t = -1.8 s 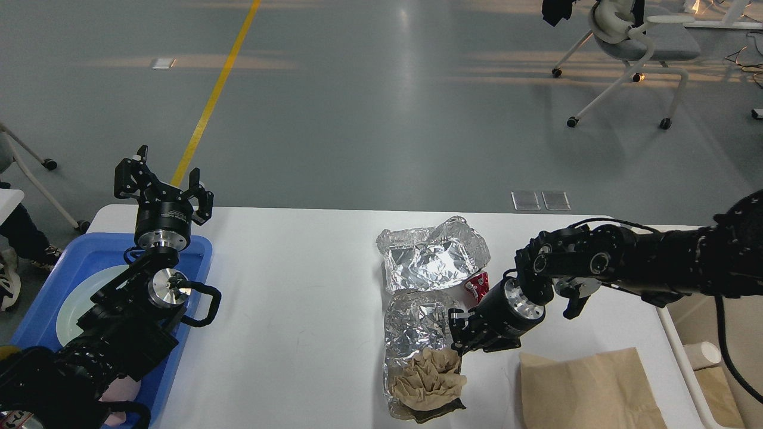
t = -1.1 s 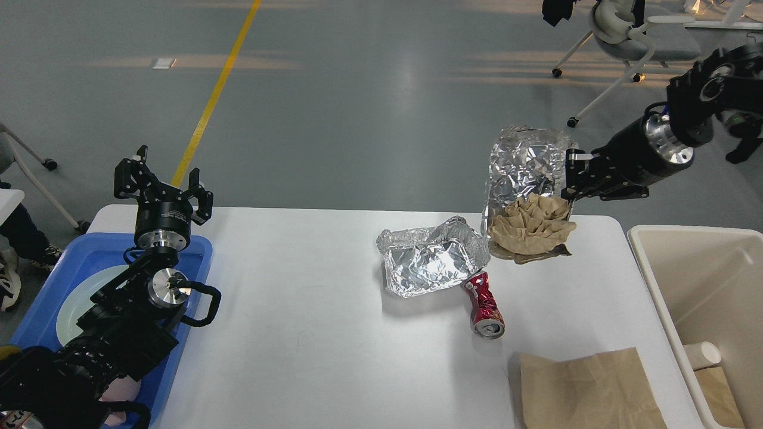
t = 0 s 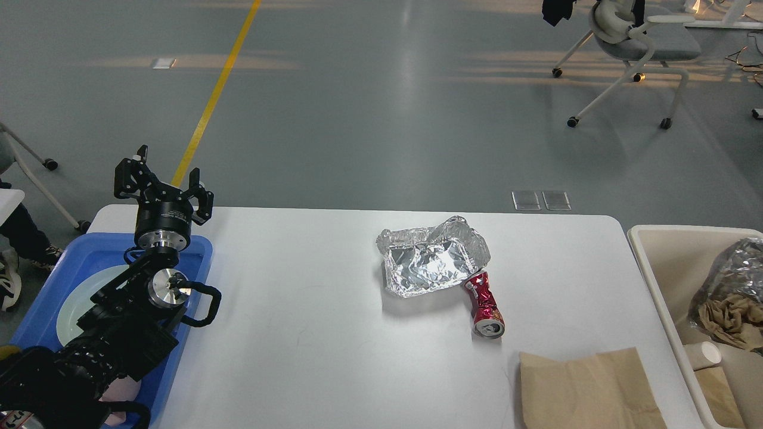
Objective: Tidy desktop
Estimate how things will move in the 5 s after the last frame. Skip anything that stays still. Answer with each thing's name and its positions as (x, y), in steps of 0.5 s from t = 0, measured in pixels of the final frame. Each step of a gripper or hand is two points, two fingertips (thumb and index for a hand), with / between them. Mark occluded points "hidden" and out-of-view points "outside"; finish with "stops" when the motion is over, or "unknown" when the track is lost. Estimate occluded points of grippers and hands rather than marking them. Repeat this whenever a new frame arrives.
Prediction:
flat brown paper bag: (589, 393) (589, 393) (589, 393) (589, 393) (589, 393) (588, 392) (584, 384) (592, 367) (610, 311) (662, 245) (720, 215)
robot's right gripper: outside (751, 261)/outside (661, 227)/(721, 237) (635, 256)/(700, 264) (632, 353)/(695, 359) (614, 387)/(673, 389) (602, 363)/(629, 365) (604, 355)/(604, 355) (636, 266)/(636, 266) (651, 127)/(651, 127) outside

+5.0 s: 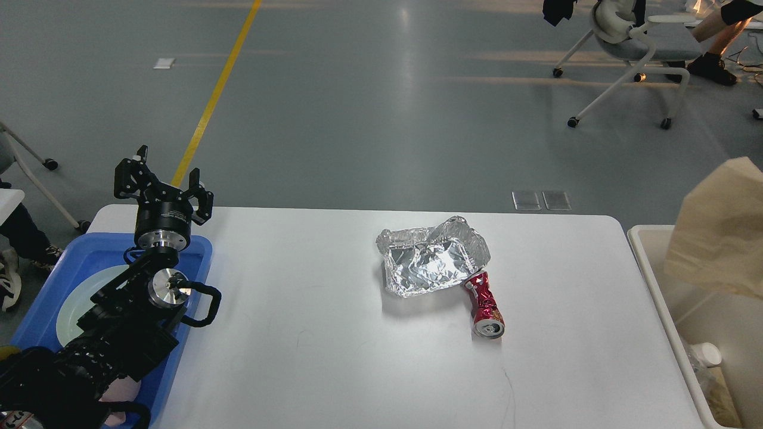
flat brown paper bag: (727, 229) (711, 292) (699, 343) stops
crushed red soda can: (484, 305) (484, 305) (484, 305) (484, 305) (484, 305) (484, 305) (484, 305) (484, 305) (493, 306) (537, 284) (622, 147)
passer-by's hand: outside outside outside outside outside outside outside outside (728, 50)/(733, 58) (633, 66)/(639, 75) (445, 27)/(451, 35)
robot's right gripper: outside outside (662, 212)/(712, 232) (551, 190)/(603, 190) (536, 262)/(588, 262) (490, 283)/(535, 286) (469, 291)/(513, 290) (471, 298)/(513, 297) (488, 304)/(492, 304) (537, 287)/(537, 287) (612, 155)/(612, 155)

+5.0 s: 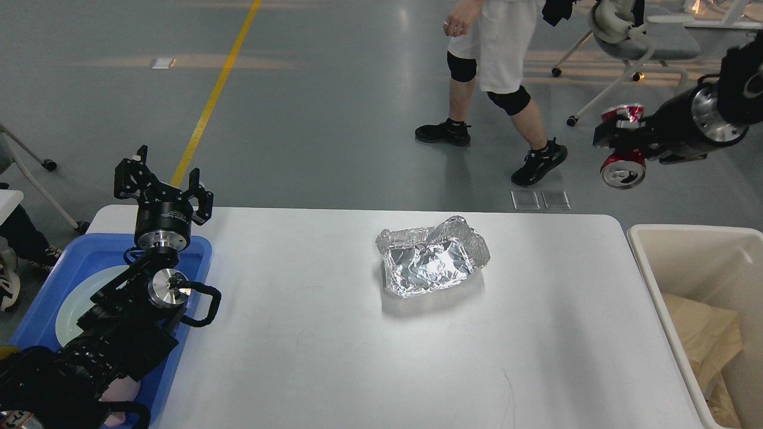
crushed red soda can: (622, 147) (744, 200) (762, 287) hidden hidden hidden hidden hidden hidden hidden hidden
passer-by's hand: (445, 27)/(451, 35) (397, 50)/(405, 57) (240, 26)/(244, 34) (200, 23)/(194, 31) (90, 28)/(85, 35) (44, 14)/(38, 20) outside outside outside outside outside
robot's right gripper: (612, 155)/(612, 155) (727, 186)/(727, 186) (759, 271)/outside (728, 266)/outside (582, 206)/(631, 214) (469, 214)/(521, 208) (451, 226)/(503, 226) (458, 248)/(499, 265) (461, 257)/(495, 284) (460, 275)/(463, 278) (465, 268)/(465, 268)

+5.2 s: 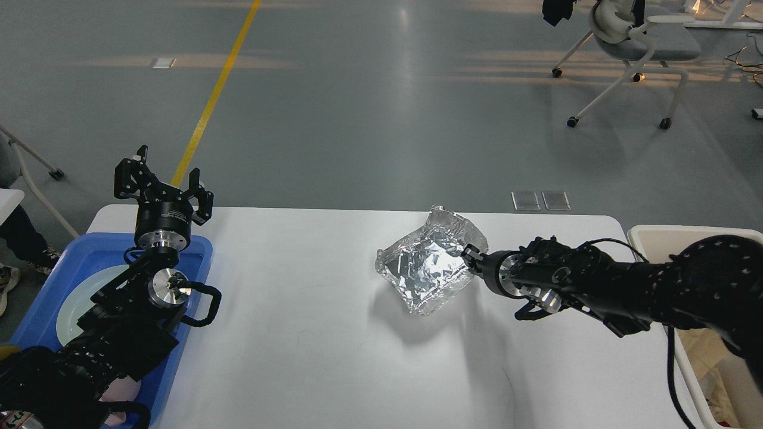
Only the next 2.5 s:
aluminium foil tray: (432, 260) (507, 194) (589, 139) (710, 240) (731, 338) (727, 382)
robot's right gripper: (471, 267)/(471, 267) (549, 202)/(549, 202) (629, 142)/(629, 142) outside outside (718, 241)/(741, 285)

